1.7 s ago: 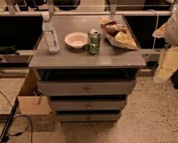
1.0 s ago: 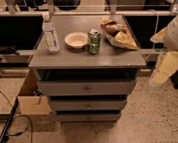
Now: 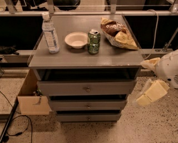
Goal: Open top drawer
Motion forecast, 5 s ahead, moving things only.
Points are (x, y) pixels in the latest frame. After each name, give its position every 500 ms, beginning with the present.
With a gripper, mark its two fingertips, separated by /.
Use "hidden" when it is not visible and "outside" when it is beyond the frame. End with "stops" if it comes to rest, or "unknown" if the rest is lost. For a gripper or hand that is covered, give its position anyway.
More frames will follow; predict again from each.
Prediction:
robot gripper with yellow fingers: (141, 64)/(135, 104) (136, 67)/(128, 107) (132, 70)/(123, 109) (128, 74)/(118, 110) (124, 77)/(114, 111) (119, 78)/(110, 110) (115, 79)/(107, 110) (112, 79)/(105, 109) (112, 77)/(106, 105) (111, 75)/(106, 102) (110, 75)/(105, 102)

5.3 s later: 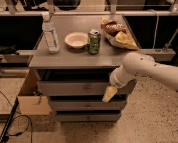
gray top drawer: (87, 78) (87, 78) (87, 78) (87, 79) (87, 79) (87, 80) (87, 81) (87, 81) (87, 81) (87, 82) (87, 83)
robot gripper with yellow fingers: (109, 74)/(104, 101) (110, 75)/(105, 100) (110, 76)/(106, 98) (110, 78)/(107, 91) (109, 78)/(107, 88) (110, 79)/(108, 88) (110, 80)/(107, 89) (110, 80)/(107, 89) (110, 80)/(107, 89) (110, 81)/(108, 90) (110, 82)/(108, 91)

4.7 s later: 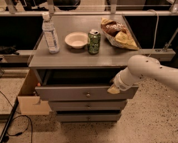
gray top drawer: (87, 82) (87, 83) (87, 84) (87, 84) (87, 86) (87, 88) stops
robot gripper with yellow fingers: (110, 82)/(108, 91) (110, 83)/(108, 92) (110, 84)/(108, 92) (111, 84)/(109, 94) (112, 87)/(110, 97) (112, 90)/(111, 99) (112, 90)/(111, 99) (112, 90)/(110, 99) (112, 90)/(110, 99) (113, 90)/(110, 108) (115, 91)/(112, 109)

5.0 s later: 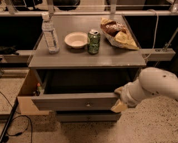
gray top drawer: (87, 89) (87, 92) (87, 94) (87, 96) (87, 96) (87, 96) (87, 96) (87, 96) (87, 97) (87, 99) (86, 101)
robot gripper with yellow fingers: (115, 91)/(112, 109) (116, 96)/(114, 110) (117, 101)/(116, 110) (118, 104)/(118, 111) (118, 104)/(118, 111) (119, 100)/(118, 120) (120, 97)/(118, 123) (121, 99)/(118, 121) (121, 104)/(120, 117) (124, 111)/(123, 119) (127, 118)/(127, 121)

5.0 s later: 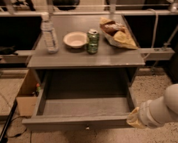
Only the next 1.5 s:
robot gripper with yellow fingers: (127, 118)/(127, 121) (127, 118)/(127, 124) (127, 118)/(127, 127) (127, 118)/(127, 129)

